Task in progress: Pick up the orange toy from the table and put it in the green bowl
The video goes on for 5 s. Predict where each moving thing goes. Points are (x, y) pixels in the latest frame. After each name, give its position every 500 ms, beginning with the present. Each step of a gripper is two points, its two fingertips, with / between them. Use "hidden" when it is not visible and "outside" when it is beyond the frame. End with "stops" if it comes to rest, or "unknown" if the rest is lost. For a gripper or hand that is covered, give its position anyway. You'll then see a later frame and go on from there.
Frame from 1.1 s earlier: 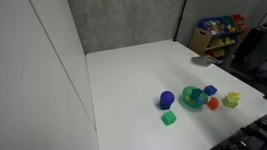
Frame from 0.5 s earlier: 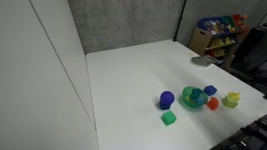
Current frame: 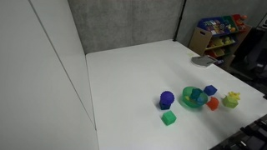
orange toy: (213, 103) (213, 103) (213, 103) (213, 103) (212, 104) (213, 102) (214, 100) (211, 90) (204, 81) (199, 80) (198, 81)
gripper: outside/(260, 72) (257, 79)/(246, 84) (244, 87)/(234, 92) (230, 92)/(222, 98) (223, 98)/(216, 104) (216, 101)/(211, 105) (215, 99)/(213, 101) (215, 88)/(212, 90) (207, 80)/(204, 82) (202, 78)/(200, 80) (200, 78)/(198, 81)

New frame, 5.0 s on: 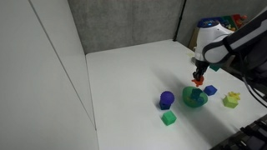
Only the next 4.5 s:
orange toy: (198, 81) (198, 85) (198, 87) (198, 89) stops
gripper: (200, 78)/(198, 81) (200, 83)/(198, 85) (200, 85)/(198, 88) (201, 81)/(196, 89) (201, 78)/(194, 87) (208, 68)/(200, 75) (230, 54)/(221, 60) (248, 31)/(237, 35) (259, 10)/(247, 10) (263, 6)/(251, 6)

